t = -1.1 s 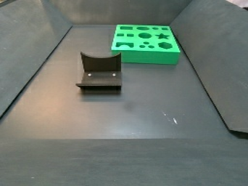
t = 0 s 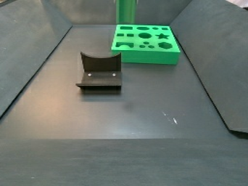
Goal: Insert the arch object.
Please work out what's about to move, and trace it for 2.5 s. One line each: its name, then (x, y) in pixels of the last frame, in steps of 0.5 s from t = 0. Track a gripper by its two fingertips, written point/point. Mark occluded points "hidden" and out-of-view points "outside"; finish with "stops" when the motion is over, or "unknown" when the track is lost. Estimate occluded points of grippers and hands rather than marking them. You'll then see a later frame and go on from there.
green arch peg: (126, 9) (123, 20) (123, 29) (124, 33) (126, 36) (126, 38)
robot gripper: (115, 3)/(137, 4) (113, 19)/(134, 20) (113, 27)/(134, 28) (114, 31)/(135, 32) (116, 35)/(135, 36) (117, 37)/(136, 38)

